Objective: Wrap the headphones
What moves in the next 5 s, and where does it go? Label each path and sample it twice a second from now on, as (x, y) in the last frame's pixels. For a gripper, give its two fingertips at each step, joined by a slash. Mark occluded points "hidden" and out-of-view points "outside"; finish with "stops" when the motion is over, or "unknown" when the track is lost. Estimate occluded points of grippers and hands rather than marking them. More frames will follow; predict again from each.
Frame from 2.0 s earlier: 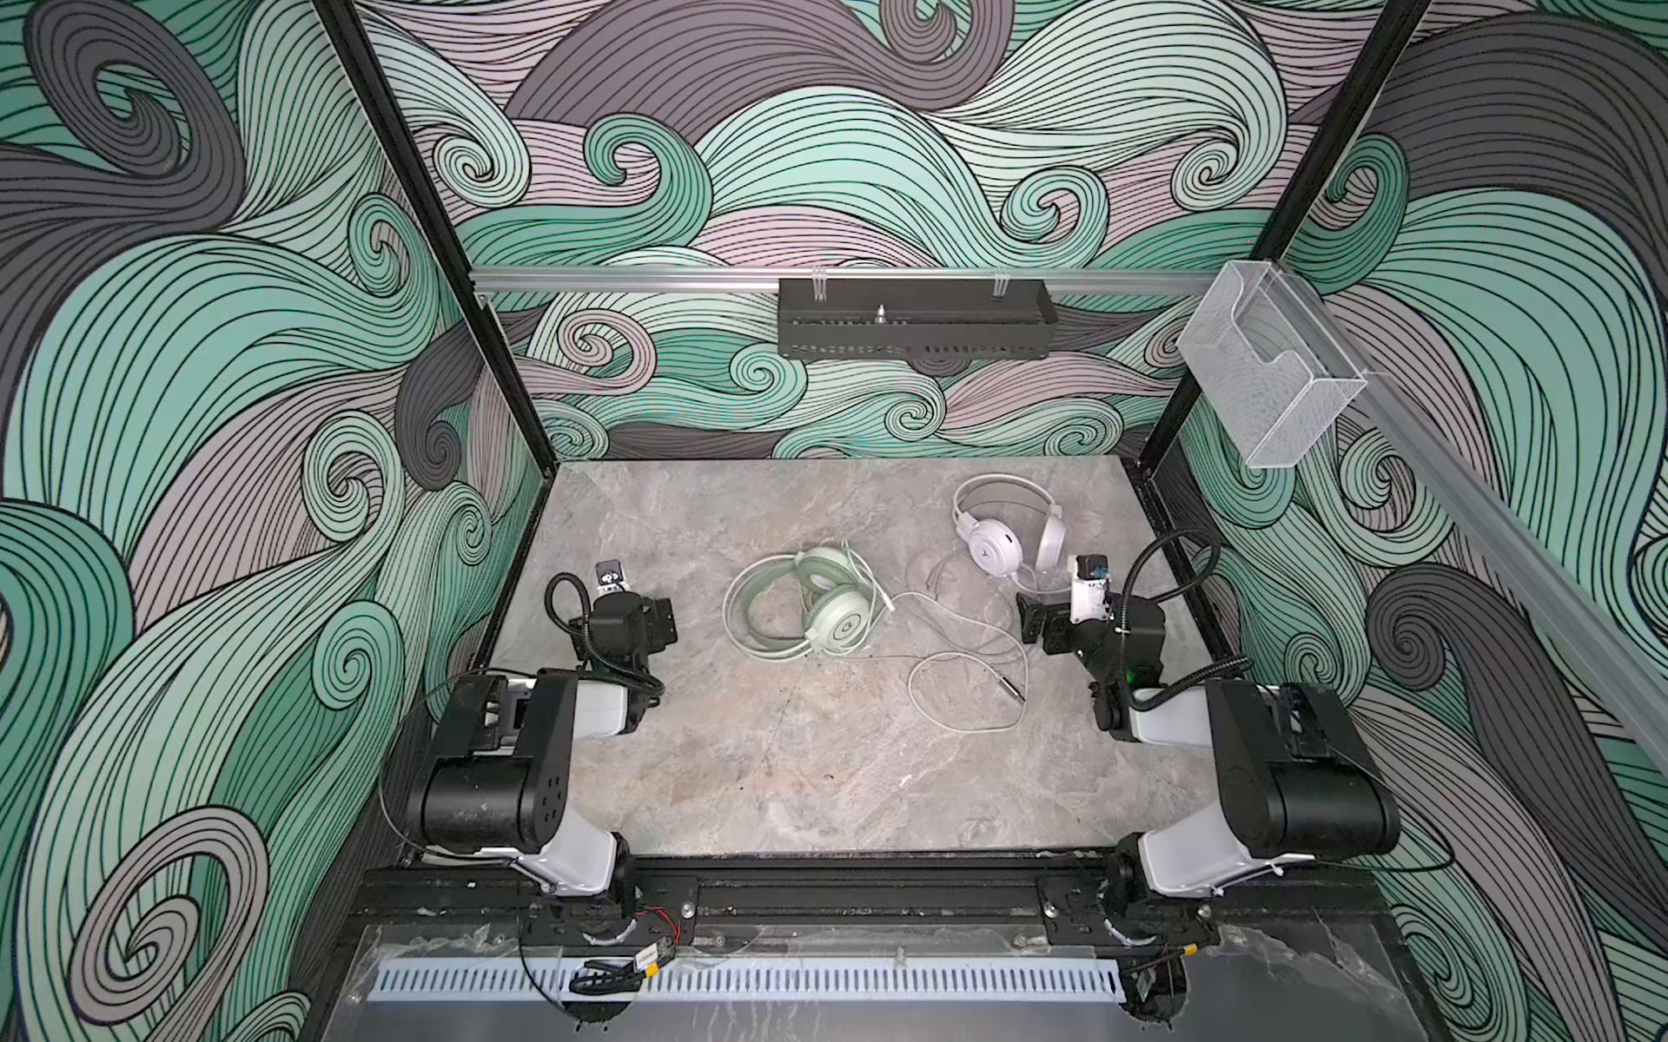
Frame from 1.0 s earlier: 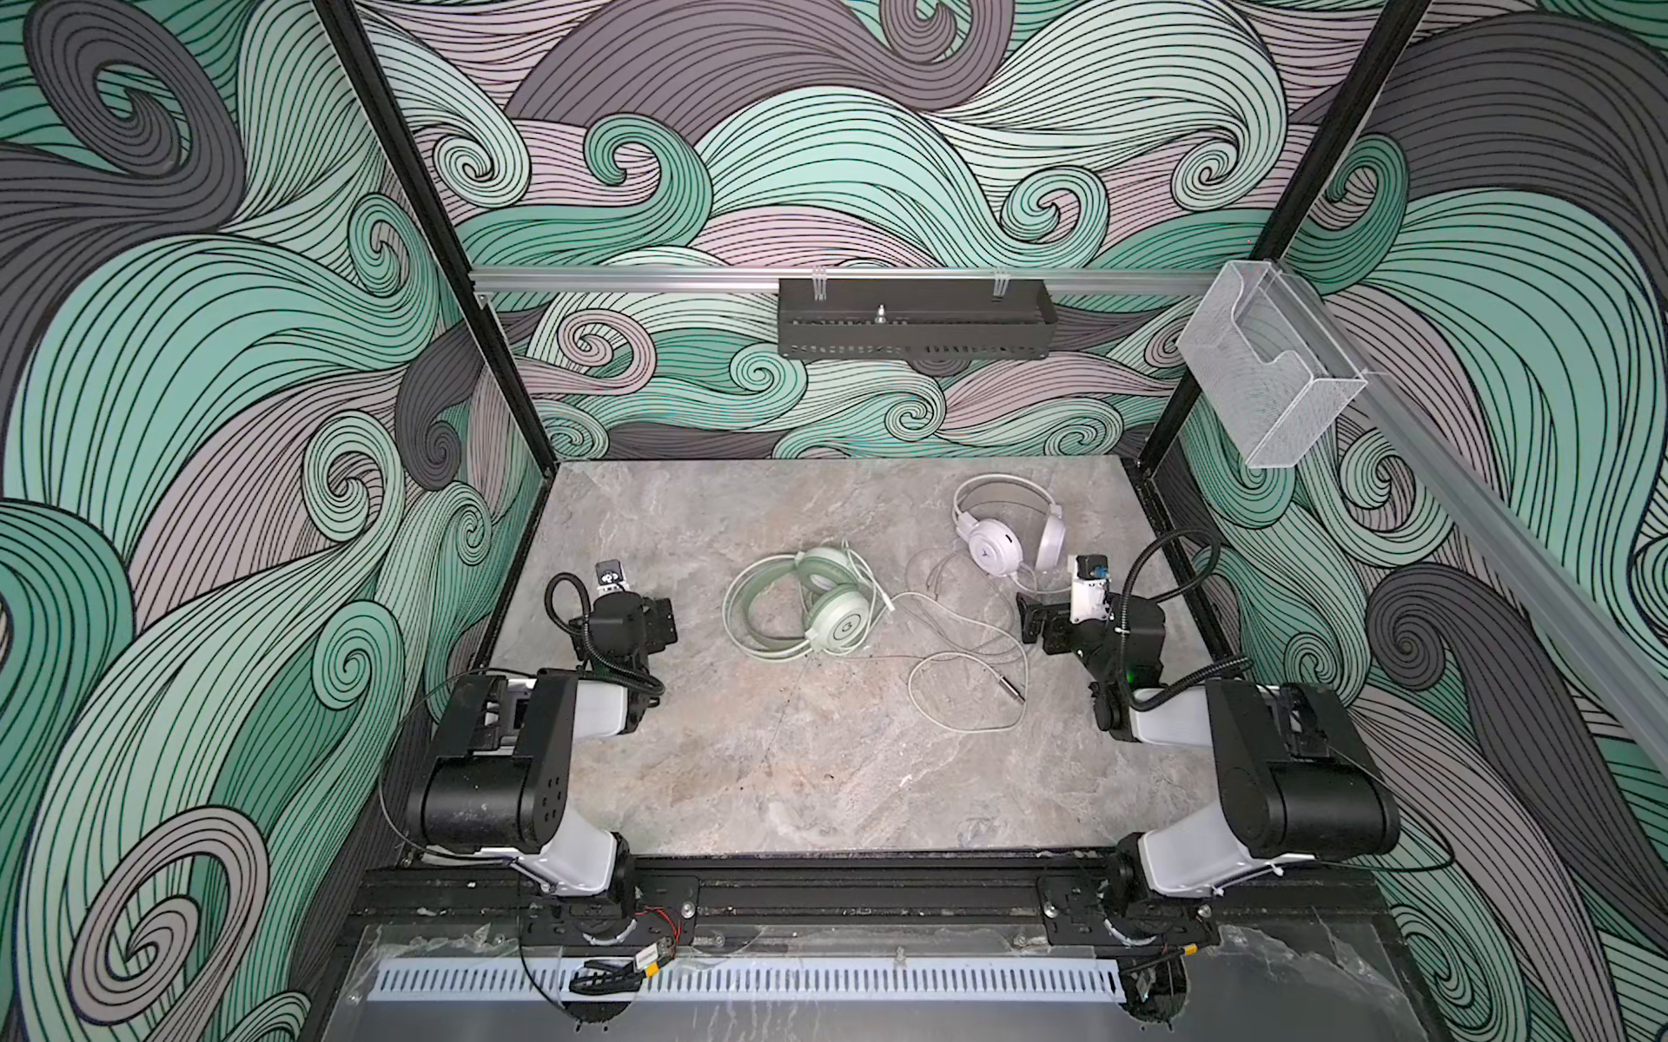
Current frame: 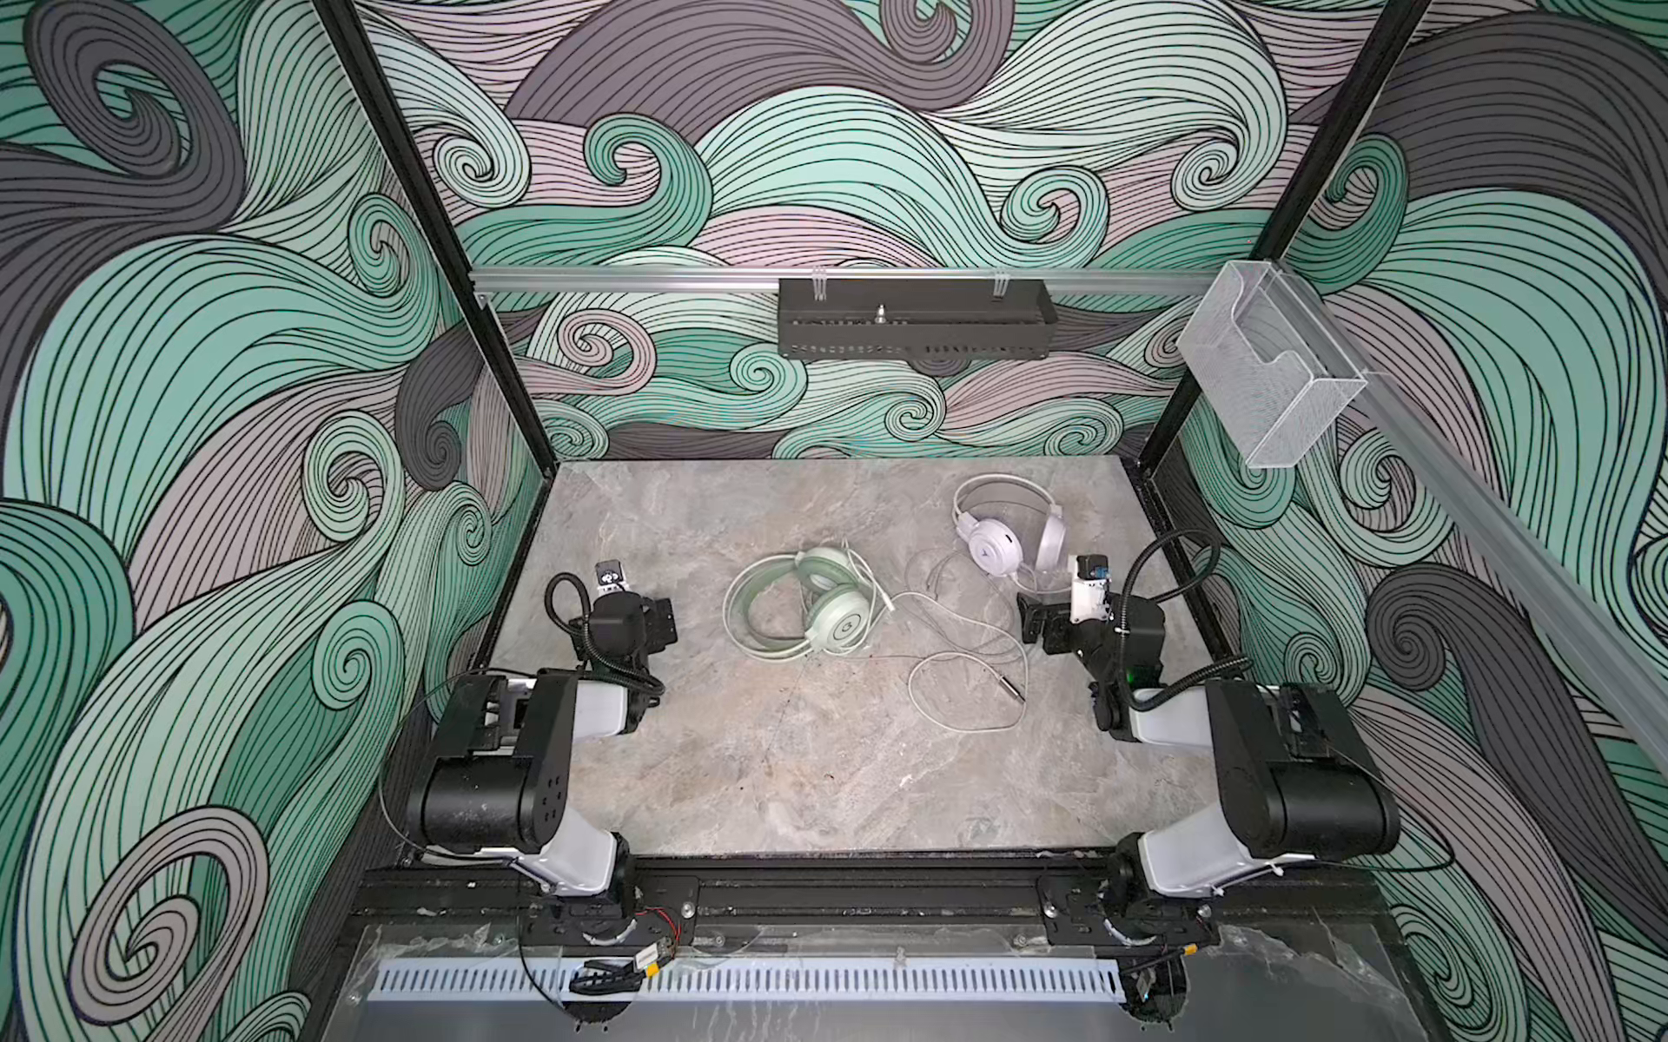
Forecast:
mint green headphones with cable: (803, 602) (803, 602) (803, 602) (803, 602) (803, 602) (803, 602) (803, 602) (803, 602) (801, 605) (778, 618) (762, 631)
robot's left gripper: (593, 617)/(654, 603) (593, 617)/(654, 603) (578, 597)/(642, 581) (565, 599)/(631, 568) (644, 636)/(702, 603) (665, 666)/(724, 635) (697, 662)/(753, 631) (705, 645)/(760, 614) (719, 655)/(757, 635) (701, 668)/(719, 662) (656, 679)/(705, 663)
robot's right gripper: (1020, 595)/(1077, 589) (1025, 595)/(1083, 591) (1019, 566)/(1081, 561) (999, 512)/(1064, 512) (938, 545)/(1000, 542) (907, 603)/(965, 584) (898, 609)/(955, 586) (898, 609)/(955, 586) (904, 602)/(961, 578) (911, 595)/(970, 569) (911, 593)/(969, 565)

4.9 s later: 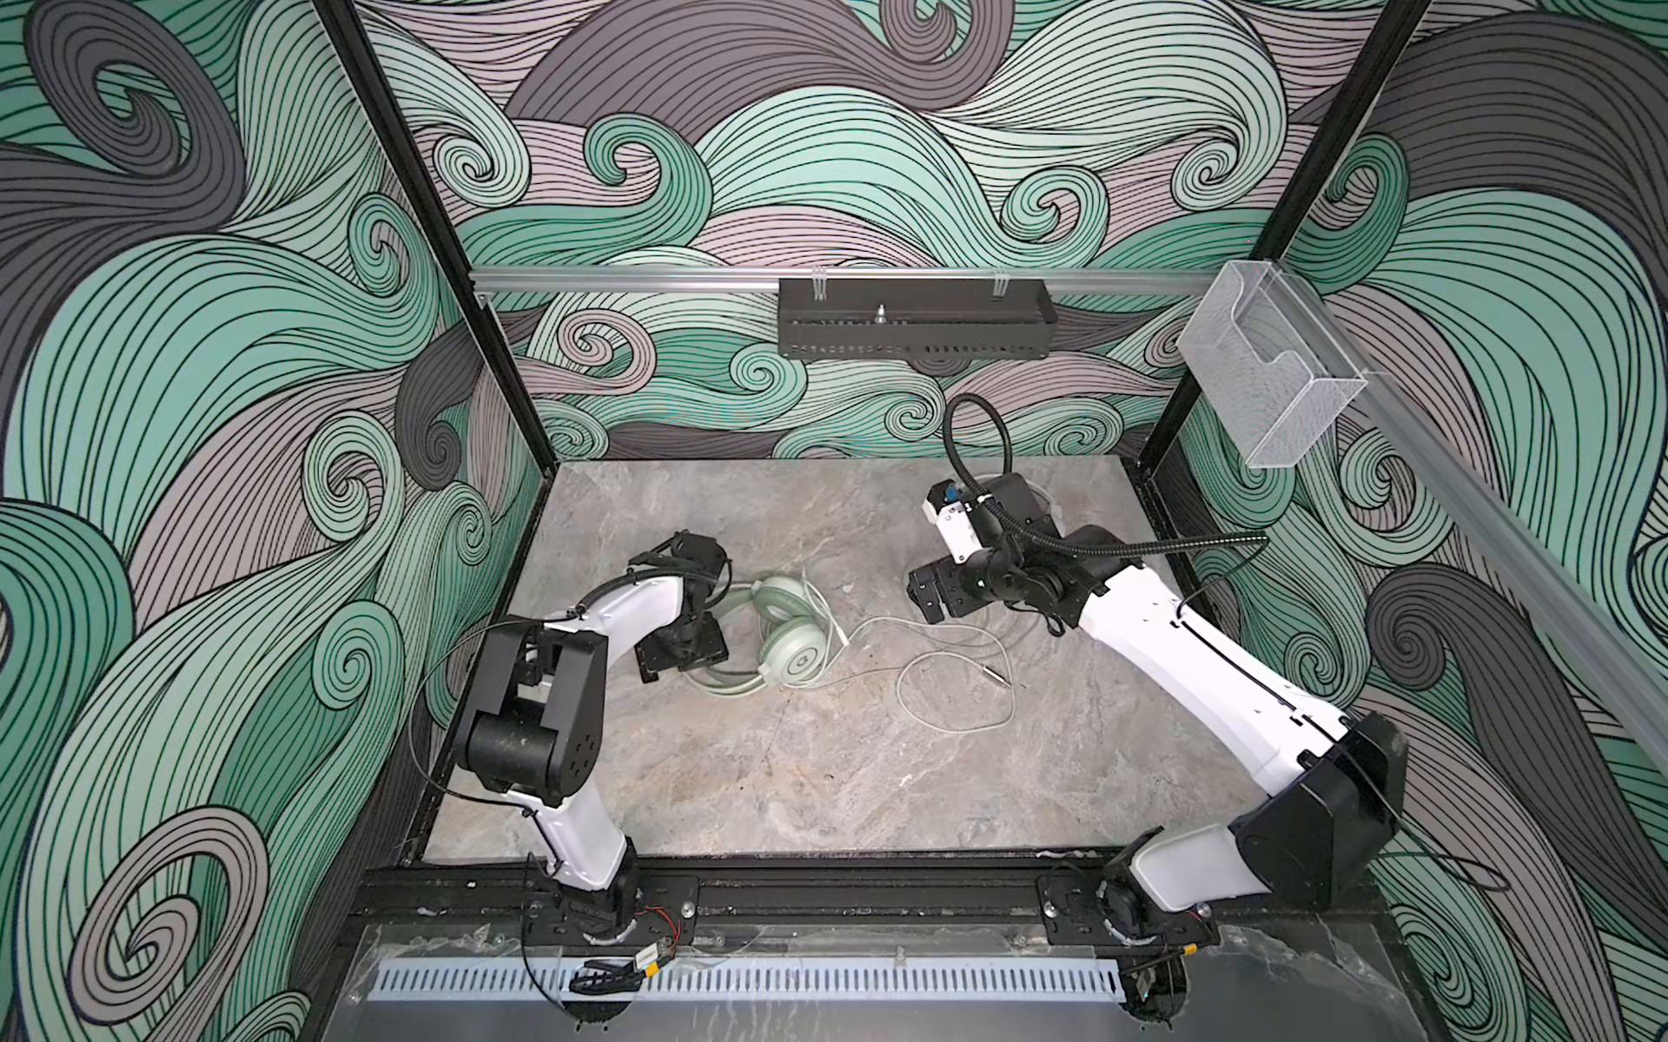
mint green headphones with cable: (761, 630) (765, 632) (774, 618) (800, 543) (828, 499) (857, 502) (859, 505) (830, 462) (822, 449) (821, 443) (810, 424)
robot's left gripper: (658, 678)/(706, 664) (679, 691)/(713, 673) (690, 649)/(691, 649) (686, 481)/(689, 481) (724, 423)/(726, 424) (758, 424)/(761, 425) (760, 432)/(764, 434) (715, 405)/(718, 406) (707, 412)/(710, 412) (699, 402)/(703, 401) (693, 397)/(696, 397)
robot's right gripper: (912, 592)/(970, 565) (909, 593)/(967, 565) (915, 587)/(974, 558) (906, 570)/(961, 536) (935, 583)/(982, 538) (931, 588)/(973, 541) (907, 590)/(941, 543) (896, 565)/(918, 534) (892, 555)/(911, 523) (873, 569)/(893, 542) (872, 580)/(873, 580)

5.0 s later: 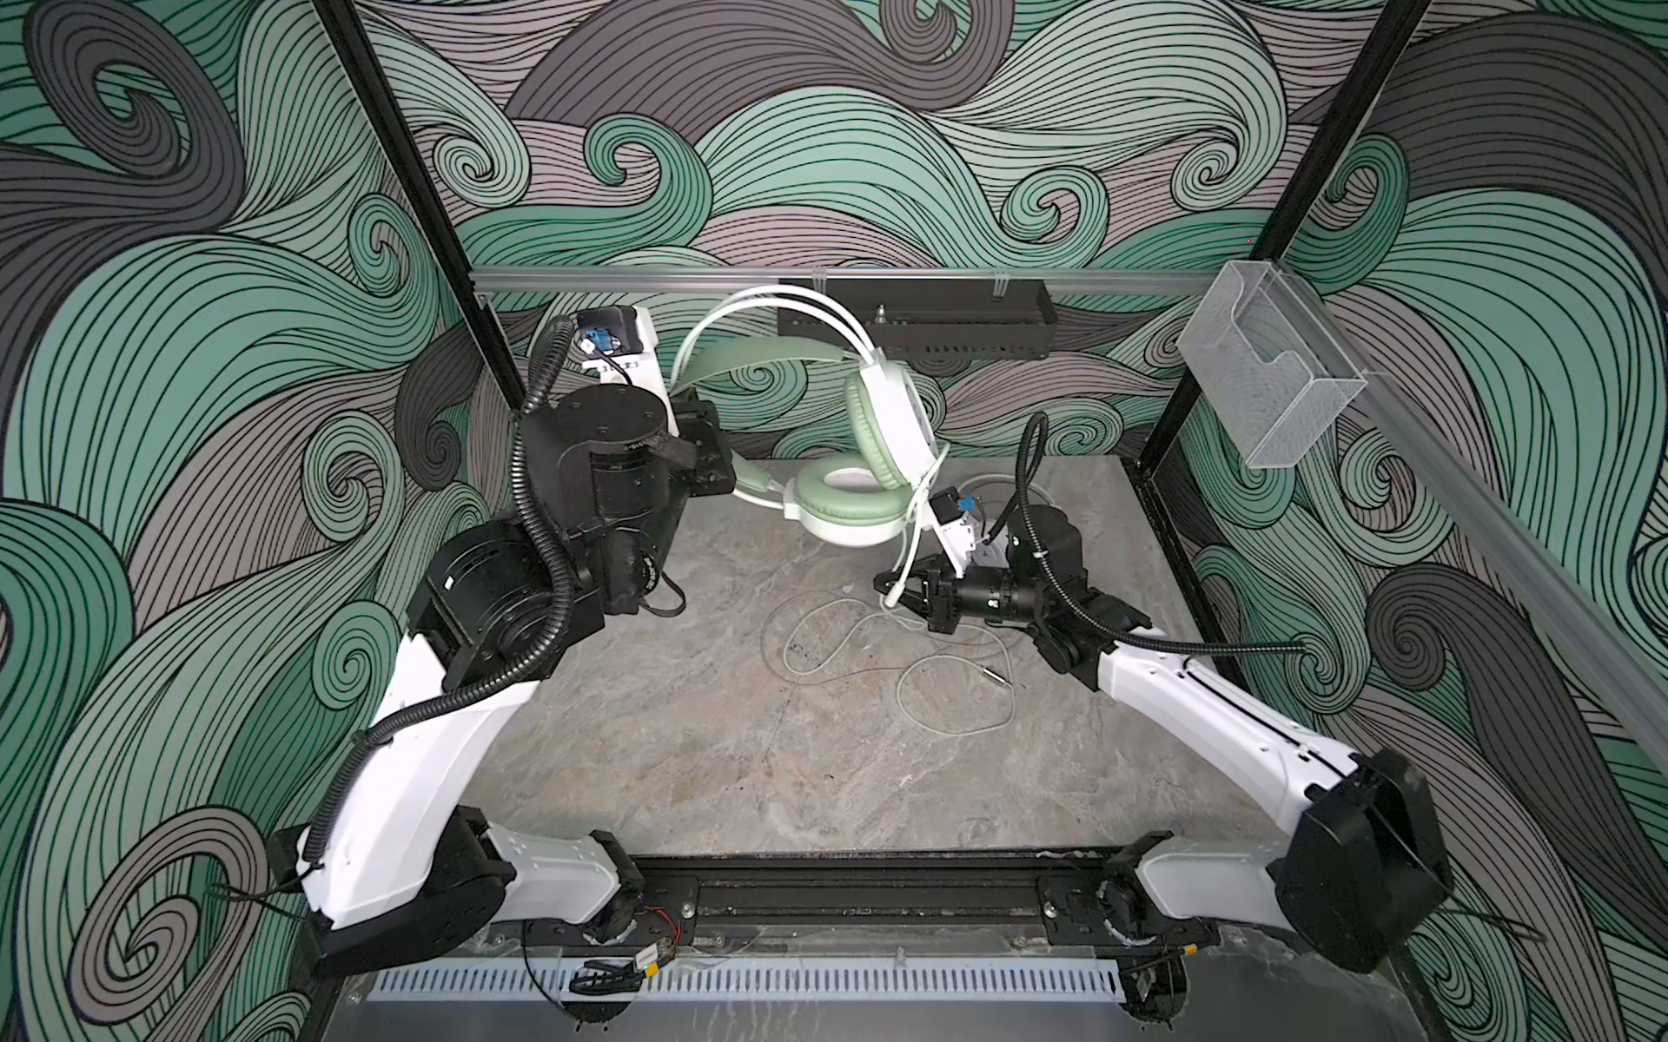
mint green headphones with cable: (808, 422) (773, 438) (739, 423) (708, 395) (681, 368) (709, 453) (777, 542) (819, 571) (848, 552) (854, 507) (839, 457)
robot's left gripper: (688, 396)/(691, 396) (646, 425)/(649, 425) (629, 417)/(633, 416) (613, 419)/(616, 418) (581, 381)/(583, 380) (612, 468)/(615, 468) (692, 518)/(694, 518) (748, 534)/(750, 534) (768, 522)/(770, 522) (779, 502)/(780, 501) (760, 464)/(762, 463)
robot's right gripper: (875, 582)/(877, 581) (960, 552)/(962, 550) (886, 710)/(887, 707) (857, 779)/(857, 776) (930, 682)/(931, 680) (954, 551)/(956, 548) (899, 492)/(900, 489) (921, 485)/(923, 482) (923, 502)/(940, 482) (920, 515)/(959, 469) (929, 531)/(971, 492)

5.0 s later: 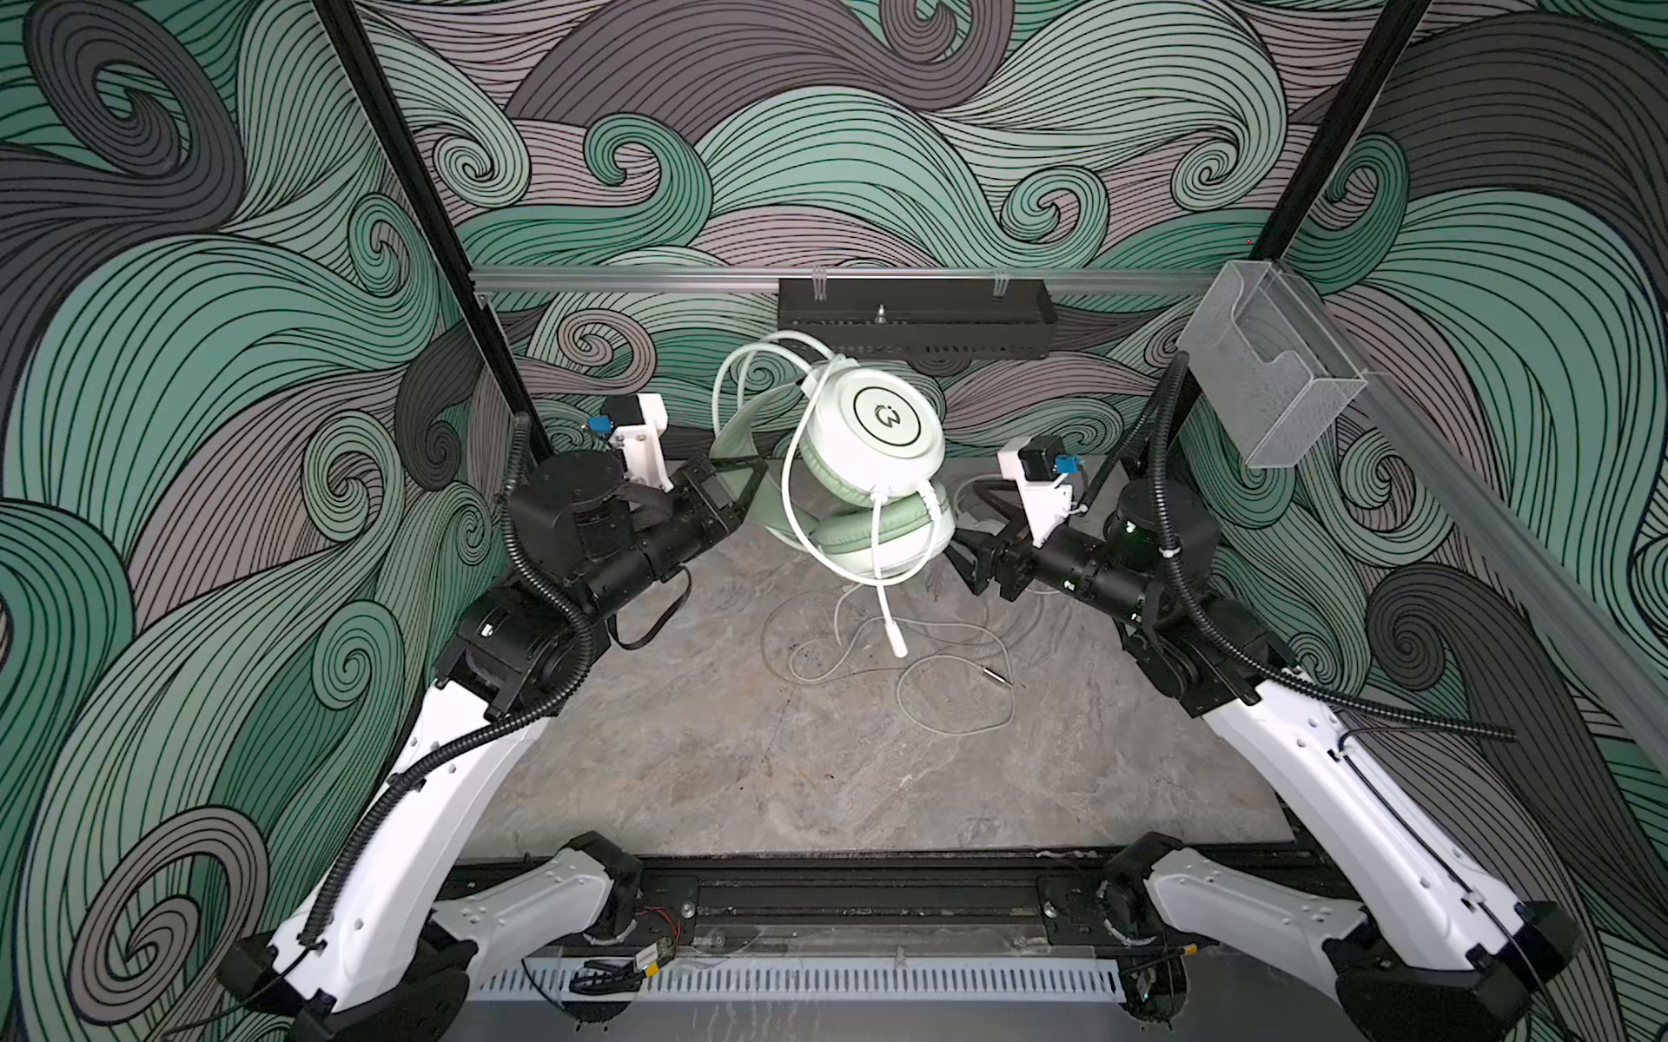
mint green headphones with cable: (839, 458) (831, 430) (829, 418) (832, 407) (834, 394) (824, 392) (804, 389) (784, 386) (780, 399) (775, 425) (777, 484)
robot's left gripper: (761, 466)/(763, 465) (752, 445)/(754, 444) (752, 442)/(753, 441) (756, 435)/(758, 434) (760, 430)/(761, 429) (760, 430)/(761, 428) (752, 431)/(753, 429) (712, 435)/(713, 433) (685, 436)/(687, 435) (694, 455)/(695, 454) (688, 490)/(690, 490)
robot's right gripper: (930, 527)/(973, 488) (904, 564)/(934, 527) (861, 581)/(880, 547) (824, 597)/(841, 571) (794, 615)/(809, 597) (786, 619)/(796, 609) (794, 633)/(795, 632) (830, 681)/(831, 679) (855, 710)/(856, 707) (854, 711)/(854, 708) (854, 655)/(855, 652)

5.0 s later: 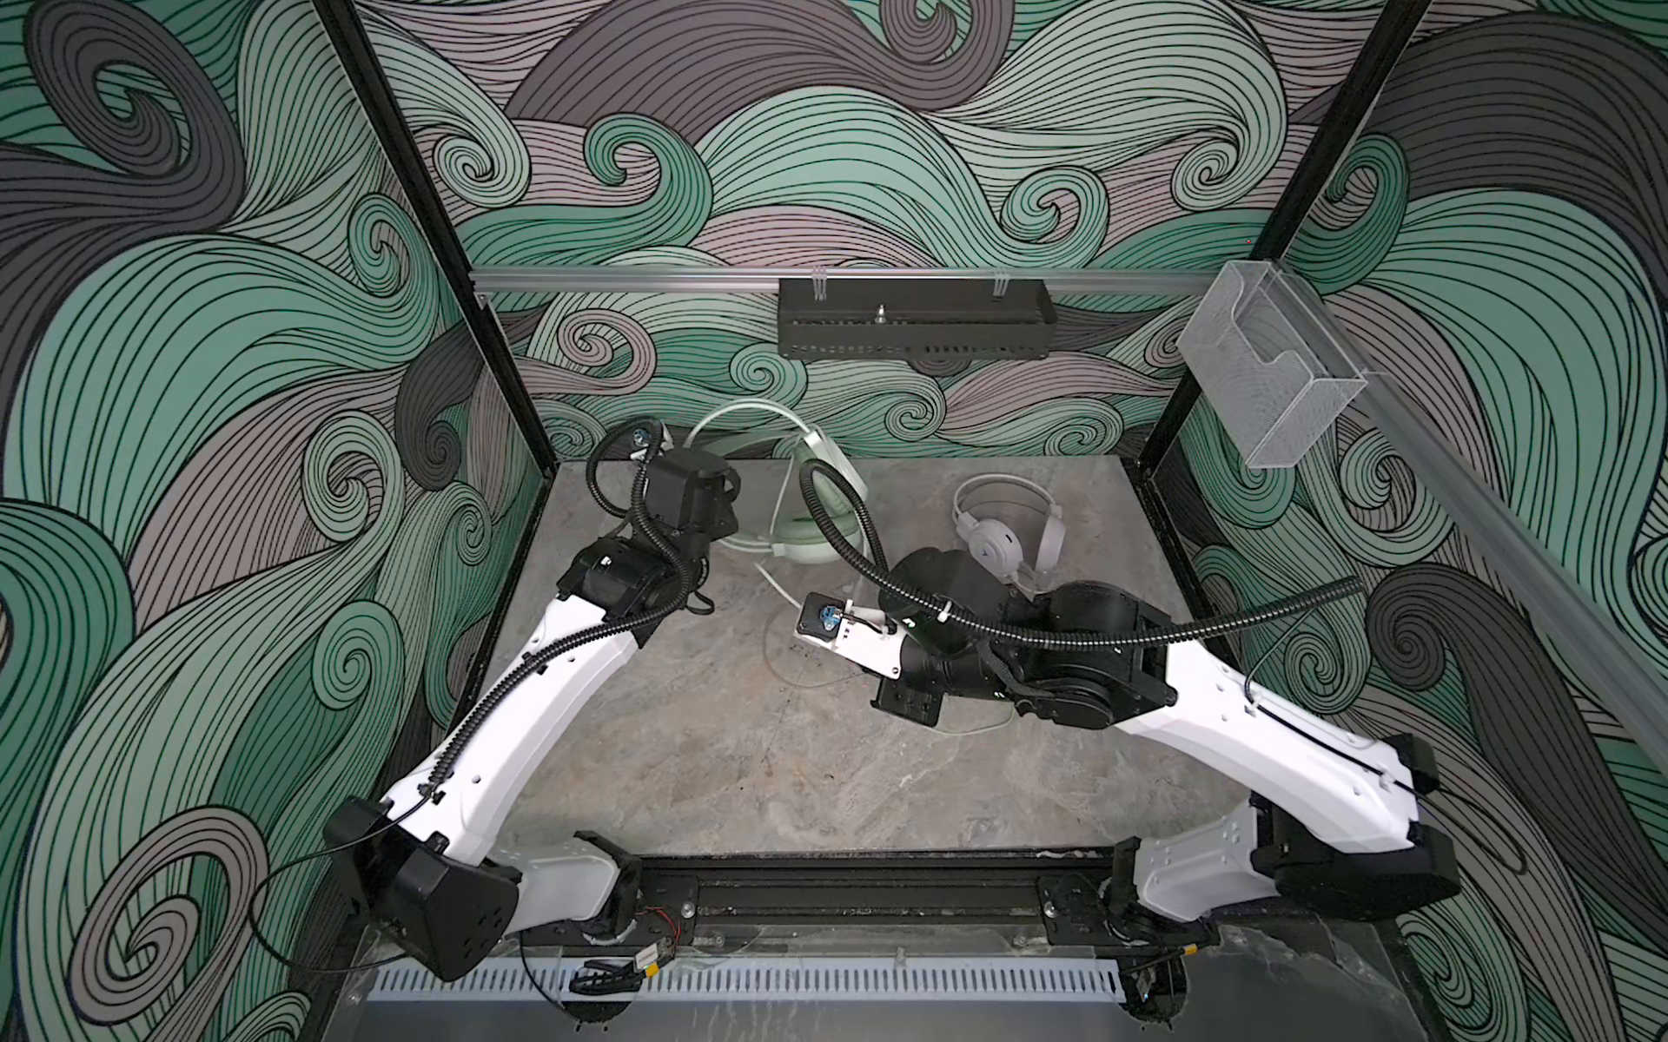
mint green headphones with cable: (777, 485) (786, 548) (811, 599) (830, 605) (849, 579) (853, 519) (855, 452) (858, 439) (857, 434) (853, 427) (846, 412)
robot's left gripper: (688, 490)/(690, 490) (698, 521)/(701, 521) (733, 564)/(735, 564) (751, 566)/(753, 566) (770, 541)/(772, 541) (772, 473)/(775, 473) (760, 414)/(763, 414) stops
robot's right gripper: (854, 655)/(855, 652) (906, 556)/(908, 553) (938, 519)/(940, 516) (955, 524)/(957, 523) (922, 533)/(937, 521) (888, 525)/(907, 505) (875, 538)/(892, 518) (931, 557)/(969, 519) (902, 589)/(935, 544) (864, 582)/(891, 555) (866, 577)/(870, 573)

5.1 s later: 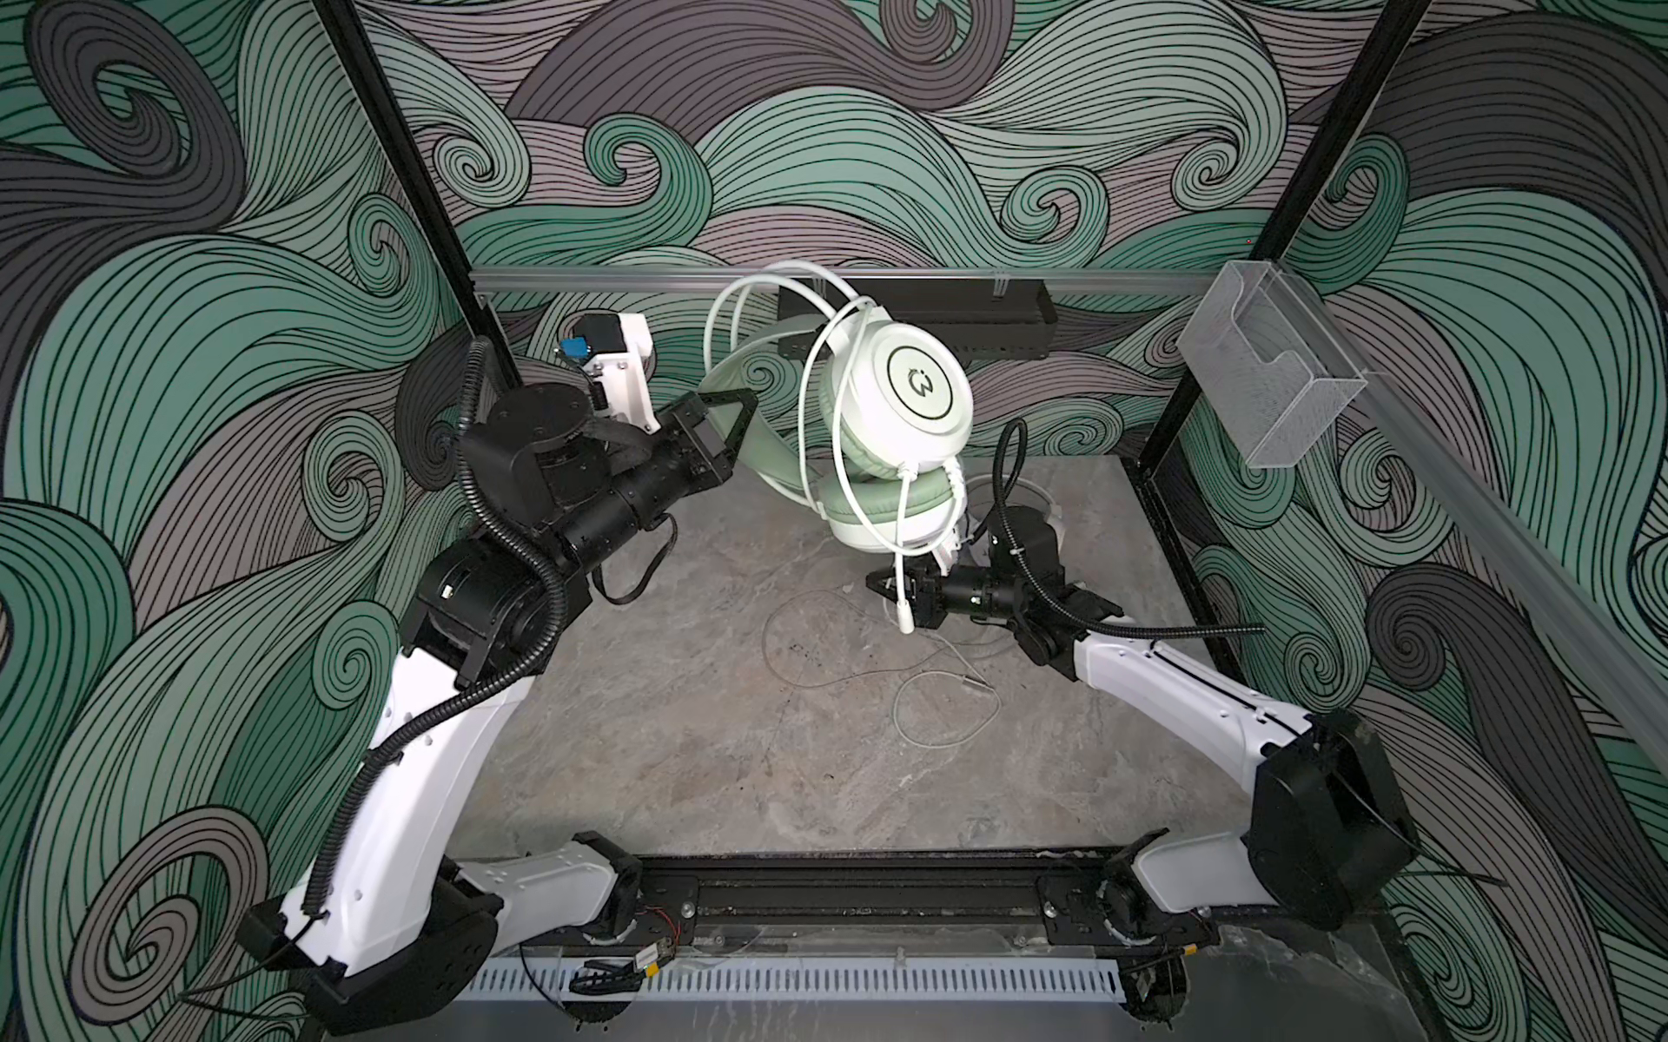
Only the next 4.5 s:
mint green headphones with cable: (844, 409) (800, 363) (797, 374) (786, 419) (793, 510) (806, 565) (814, 588) (829, 585) (842, 529) (852, 479)
robot's left gripper: (749, 398)/(750, 397) (710, 397)/(712, 396) (713, 418)/(714, 416) (695, 450)/(697, 448) (709, 499)/(711, 498) (710, 533)/(713, 533) (735, 547)/(738, 547) (752, 548)/(754, 548) (755, 496)/(758, 496) (758, 437)/(760, 437)
robot's right gripper: (868, 581)/(868, 580) (869, 638)/(870, 637) (854, 685)/(855, 682) (842, 686)/(842, 683) (843, 661)/(844, 658) (881, 596)/(882, 593) (919, 549)/(920, 547) (926, 536)/(928, 534) (909, 523)/(924, 507) (892, 534)/(903, 524)

